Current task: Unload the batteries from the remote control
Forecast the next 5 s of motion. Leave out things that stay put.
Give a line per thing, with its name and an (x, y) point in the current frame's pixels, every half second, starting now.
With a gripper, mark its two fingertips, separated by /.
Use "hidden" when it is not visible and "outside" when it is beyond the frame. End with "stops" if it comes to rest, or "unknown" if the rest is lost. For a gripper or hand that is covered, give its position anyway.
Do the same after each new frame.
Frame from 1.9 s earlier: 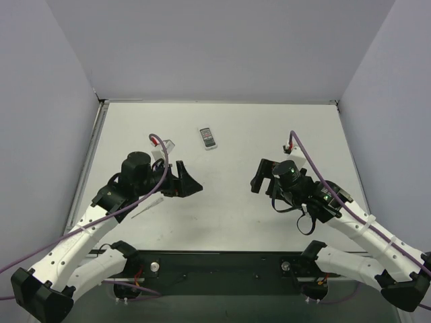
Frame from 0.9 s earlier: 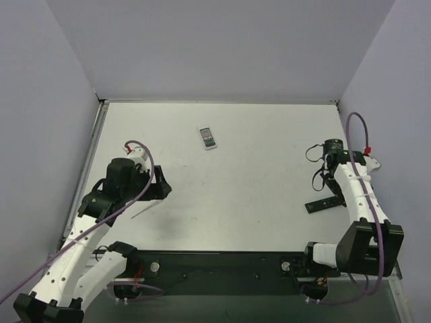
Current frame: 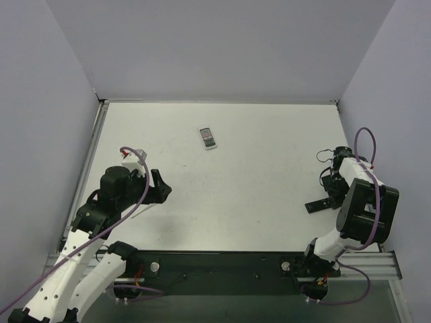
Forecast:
black remote control: (324, 204) (323, 201) (305, 195) (251, 197) (226, 205) (210, 210) (211, 211) (211, 212) (212, 214) hidden hidden
robot's left gripper: (151, 187)/(171, 188) (151, 187)/(171, 188) (150, 187)/(170, 187) (151, 188)/(171, 187) (176, 188)/(189, 185) (190, 191)/(201, 187) (196, 197)/(205, 194) (201, 198)/(206, 196) stops
robot's right gripper: (327, 193)/(333, 207) (325, 194)/(329, 205) (305, 190)/(311, 196) (245, 190)/(252, 191) (218, 198)/(224, 196) (204, 206)/(210, 203) (204, 206)/(210, 203) (203, 207)/(209, 204) (204, 213)/(217, 204) (215, 214)/(221, 209) (223, 214)/(224, 213)

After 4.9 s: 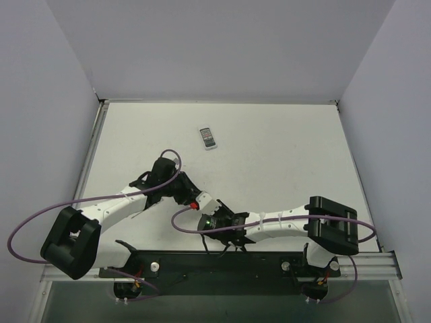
black remote control: hidden hidden (211, 186) (206, 186) (203, 186) (203, 187) (203, 187) (203, 186) (202, 186) (196, 177) (195, 181)
black battery cover: hidden hidden (217, 199) (211, 199) (209, 199) (209, 200) (209, 200) (209, 199) (208, 199) (202, 188) (201, 194)
robot's left gripper: (203, 199)/(206, 197) (192, 195)/(203, 186) (187, 184)/(195, 180) (200, 182)/(205, 181) (204, 180)/(205, 180) (204, 181)/(205, 180) (204, 180)/(205, 180) (203, 181)/(204, 179) (202, 181)/(203, 180) (194, 170)/(195, 169) (194, 176)/(195, 175)
robot's right gripper: (222, 215)/(225, 212) (222, 211)/(223, 210) (217, 199)/(218, 199) (203, 199)/(203, 198) (201, 202)/(204, 202) (206, 190)/(208, 191) (205, 190)/(207, 191) (204, 190)/(205, 191) (205, 191)/(206, 192) (207, 205)/(210, 209) (205, 189)/(211, 193)

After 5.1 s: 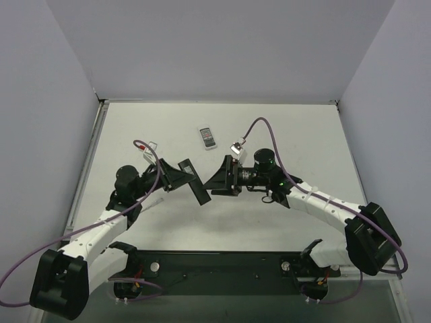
black remote control: (195, 182) (196, 185) (196, 185) (192, 181) (191, 183) (197, 191) (198, 193) (199, 195) (190, 187) (189, 181) (191, 182)
black battery cover: (201, 195) (202, 198) (202, 198) (198, 192) (198, 195) (203, 203) (204, 206) (203, 208) (196, 198) (195, 192) (197, 194)
robot's left gripper: (194, 177)/(195, 176) (197, 179)/(198, 178) (197, 182)/(198, 180) (195, 182)/(196, 180) (190, 177)/(192, 176) (198, 186)/(199, 185) (198, 188)/(199, 187) (198, 190)/(199, 188) (191, 184)/(192, 182) (189, 176)/(190, 175) (191, 176)/(192, 175)
robot's right gripper: (204, 188)/(210, 192) (195, 196)/(197, 197) (196, 199)/(197, 199) (200, 203)/(202, 204) (202, 197)/(210, 203) (197, 192)/(201, 196) (197, 197)/(198, 198) (199, 199)/(200, 201) (205, 214)/(206, 214) (203, 197)/(209, 204) (196, 192)/(201, 198)

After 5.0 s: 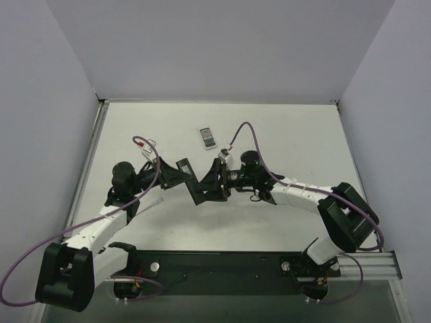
black remote control: (191, 182) (192, 184) (194, 189) (192, 187) (189, 179) (193, 180) (196, 183) (196, 191) (196, 195) (196, 196) (192, 191)
black battery cover: (197, 194) (198, 197) (200, 201) (197, 199) (195, 191) (199, 193) (201, 196) (199, 205) (199, 208) (200, 209) (200, 204)
robot's left gripper: (191, 176)/(192, 175) (192, 178)/(192, 177) (192, 182)/(193, 182) (193, 186)/(194, 185) (187, 172)/(188, 171) (193, 175)/(194, 174) (196, 176)/(197, 175) (196, 185)/(197, 184) (195, 189)/(196, 187) stops
robot's right gripper: (195, 191)/(200, 198) (189, 189)/(192, 194) (191, 194)/(192, 197) (199, 204)/(200, 206) (205, 202)/(211, 208) (197, 186)/(202, 189) (195, 190)/(196, 190) (194, 199)/(195, 199) (195, 203)/(196, 204) (196, 205)/(197, 206) (197, 206)/(198, 207)

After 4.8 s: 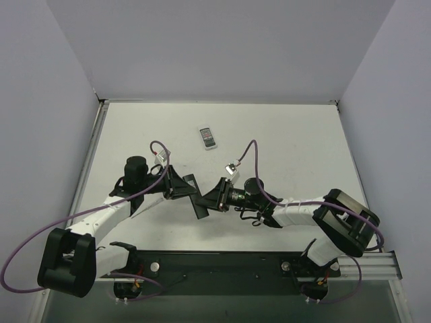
black remote control: (196, 196) (185, 180) (185, 175) (196, 180) (230, 194) (239, 197) stops
black battery cover: (200, 209) (199, 195) (202, 186) (210, 184) hidden (211, 184) stops
robot's left gripper: (194, 190)/(195, 189) (193, 190)/(194, 188) (176, 163)/(178, 162) (191, 174)/(193, 173) (232, 190)/(234, 189) (237, 189)/(247, 188) (205, 167)/(223, 164) (121, 190)/(137, 177) (134, 170)/(150, 161) (182, 131)/(201, 127) (198, 140)/(216, 138)
robot's right gripper: (197, 206)/(198, 207) (199, 209)/(200, 210) (207, 221)/(208, 221) (222, 201)/(232, 203) (250, 200)/(267, 203) (254, 205)/(272, 209) (253, 208)/(271, 211) (252, 209)/(269, 211) (250, 210)/(267, 212) (251, 210)/(268, 210) (253, 209)/(271, 209)

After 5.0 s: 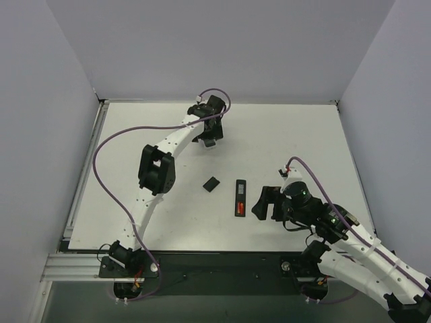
white remote control: (207, 137) (207, 137) (207, 137) (204, 146) (205, 155) (211, 160) (216, 173) (218, 183) (218, 188) stops
robot's left gripper: (198, 140)/(216, 138) (200, 144)/(217, 142) (201, 145)/(214, 143) (198, 153)/(212, 151) (197, 163)/(210, 160) (204, 173)/(215, 169) (209, 188)/(219, 186) (210, 193)/(220, 191) (209, 198)/(219, 196) (206, 192)/(217, 191) (191, 155)/(201, 154)
robot's right gripper: (253, 209)/(271, 208) (255, 210)/(272, 209) (257, 212)/(275, 210) (256, 210)/(274, 209) (243, 204)/(259, 199) (236, 180)/(250, 164) (232, 186)/(235, 168) (228, 188)/(227, 171) (224, 189)/(223, 179) (225, 188)/(225, 186) (221, 196)/(221, 194)

